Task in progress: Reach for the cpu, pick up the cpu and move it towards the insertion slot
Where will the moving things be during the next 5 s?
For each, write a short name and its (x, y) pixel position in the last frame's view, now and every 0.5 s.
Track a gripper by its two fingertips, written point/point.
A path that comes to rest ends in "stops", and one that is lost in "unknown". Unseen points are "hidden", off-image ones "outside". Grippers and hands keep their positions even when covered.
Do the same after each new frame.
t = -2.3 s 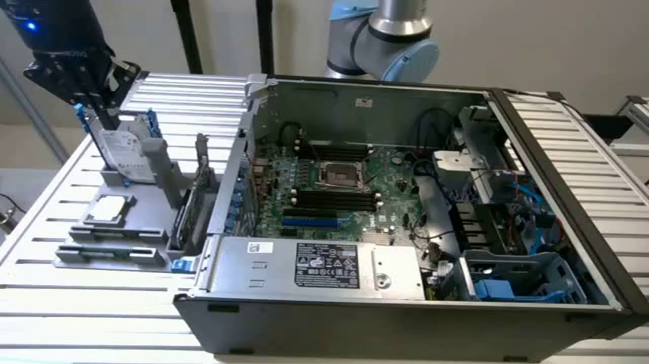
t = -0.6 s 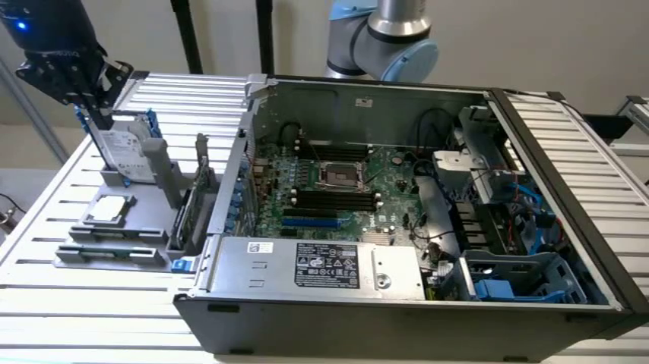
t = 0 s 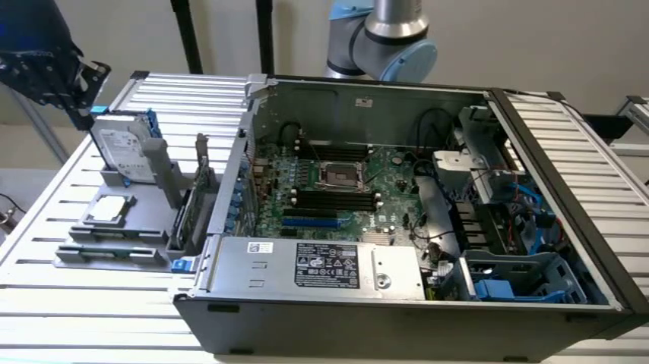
gripper: (89, 128)/(88, 128) (72, 130)/(71, 130) (69, 132)/(68, 132) (72, 132)/(65, 132) (79, 132)/(58, 132) (86, 133)/(48, 132) (89, 136)/(45, 133) (92, 142)/(48, 139) (93, 148)/(50, 146) (95, 154)/(53, 152) (98, 160)/(55, 157)

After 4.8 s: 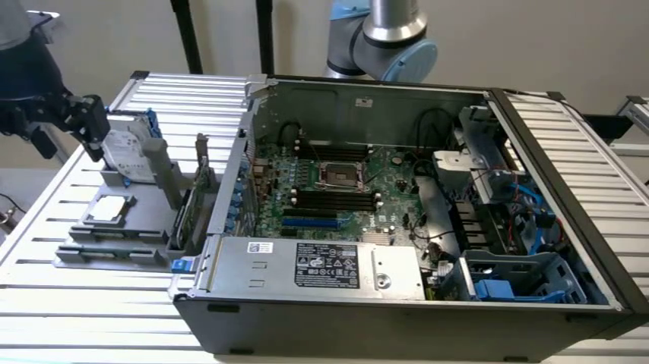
gripper: (97, 158)/(54, 155) (100, 163)/(58, 161) (103, 168)/(61, 165) (106, 172)/(65, 170) (109, 176)/(69, 174) (111, 180)/(72, 178) (114, 184)/(75, 182) (116, 188)/(77, 186) (118, 192)/(80, 190) (121, 196)/(83, 194) (123, 199)/(86, 197)

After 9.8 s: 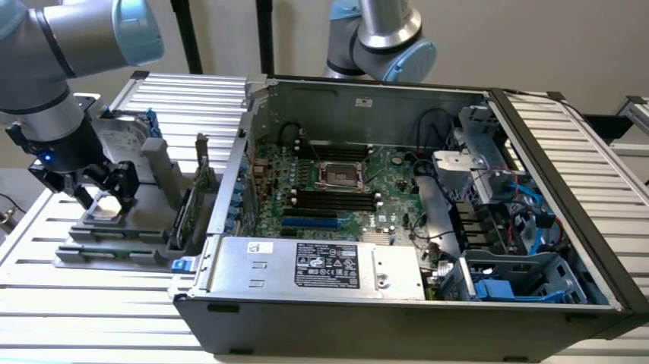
silver square CPU: (107, 208) (107, 208) (107, 208) (107, 208) (107, 208) (107, 207) (105, 204) (102, 200) (97, 192) (93, 183) (88, 174)
gripper: (127, 208)/(91, 206) (126, 208)/(93, 207) (125, 209)/(94, 207) (124, 209)/(94, 207) (122, 209)/(96, 207) (122, 208)/(96, 207) (121, 206)/(94, 204) (118, 202)/(91, 200) (114, 194)/(86, 193) (109, 185)/(80, 183) (105, 175)/(75, 173)

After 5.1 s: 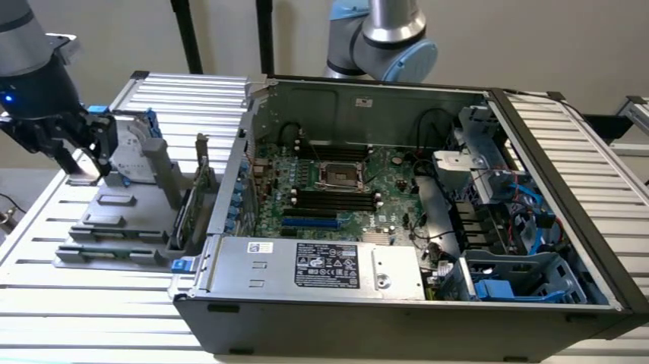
silver square CPU: (87, 172) (90, 163) (96, 155) (109, 146) (123, 139) (138, 133) (153, 127) (168, 121) (183, 116) (201, 115) (218, 114)
gripper: (105, 173)/(75, 172) (107, 165)/(77, 163) (115, 156)/(84, 155) (127, 148)/(95, 146) (139, 139)/(107, 137) (153, 131)/(120, 129) (168, 124)/(135, 122) (184, 119)/(151, 117) (201, 115)/(167, 113) (218, 114)/(184, 112) (236, 114)/(202, 112)

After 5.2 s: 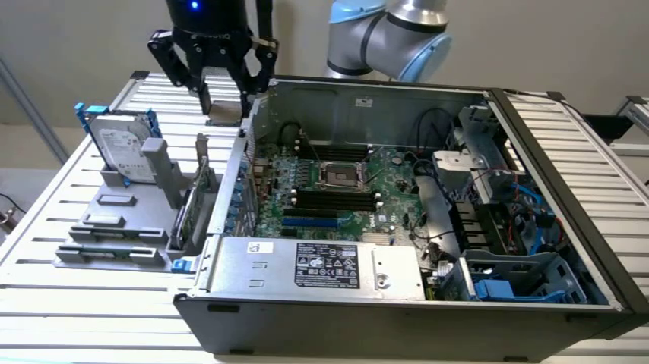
silver square CPU: (225, 113) (243, 113) (260, 113) (278, 113) (295, 114) (312, 114) (325, 110) (334, 107) (339, 105) (345, 102) (348, 100)
gripper: (243, 114)/(209, 112) (260, 114)/(226, 112) (277, 114)/(243, 112) (294, 115)/(260, 113) (312, 116)/(278, 113) (329, 116)/(295, 114) (343, 114)/(310, 111) (349, 108)/(317, 105) (354, 104)/(323, 102) (358, 101)/(328, 99) (363, 104)/(334, 102)

